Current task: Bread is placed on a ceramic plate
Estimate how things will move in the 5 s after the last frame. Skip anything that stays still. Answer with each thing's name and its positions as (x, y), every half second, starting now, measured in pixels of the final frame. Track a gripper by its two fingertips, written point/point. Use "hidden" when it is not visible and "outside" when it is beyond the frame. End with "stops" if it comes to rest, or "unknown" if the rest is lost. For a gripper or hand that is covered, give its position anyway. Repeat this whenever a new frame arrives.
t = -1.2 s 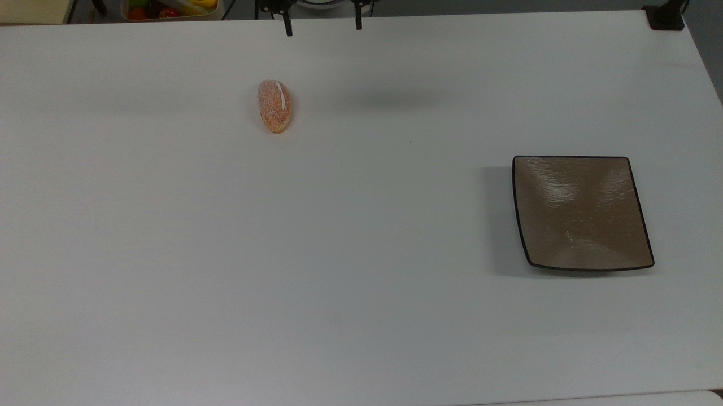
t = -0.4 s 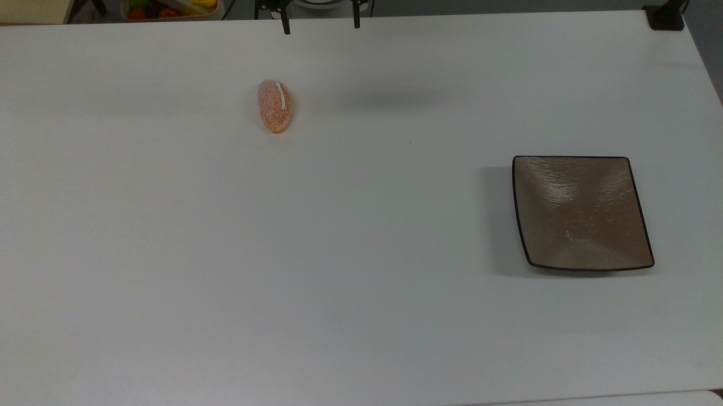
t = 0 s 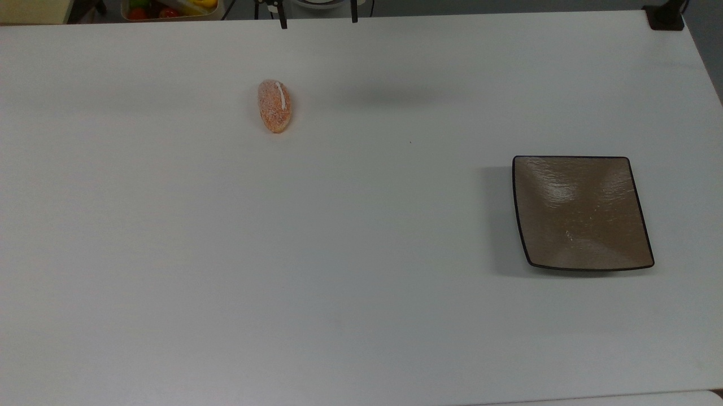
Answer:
sugar-dusted oval bread roll: (275, 106) (275, 106) (275, 106) (275, 106) (275, 106) (275, 106) (276, 106) (270, 100) (268, 74) (335, 68) (427, 79)
gripper: (288, 24)/(352, 19) (306, 31)/(363, 24) (292, 34)/(343, 29) (262, 59)/(310, 56) (261, 82)/(307, 77) (254, 96)/(299, 91) (259, 109)/(293, 105) (259, 101)/(277, 99) (256, 75)/(277, 74) (302, 56)/(325, 52) (419, 83)/(443, 75)

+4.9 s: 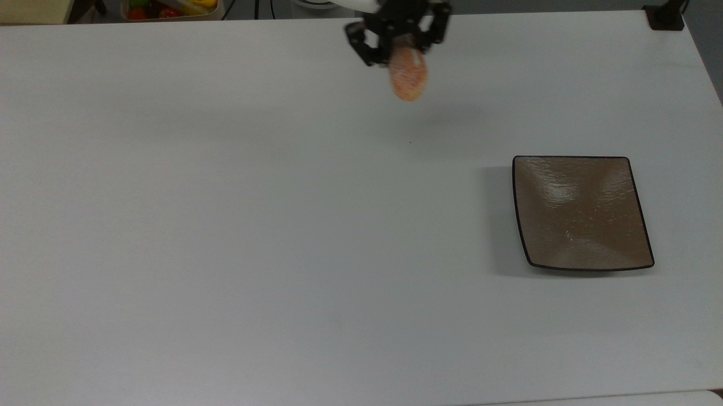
sugar-dusted oval bread roll: (408, 69) (531, 134) (579, 181) (589, 202) (586, 216) stops
gripper: (396, 75)/(421, 68) (515, 141)/(539, 134) (564, 193)/(586, 186) (571, 214)/(598, 203) (561, 218)/(604, 201) (556, 208)/(610, 189) (466, 105)/(528, 96) outside/(400, 0) outside (283, 19)/(347, 20) (283, 20)/(348, 22)

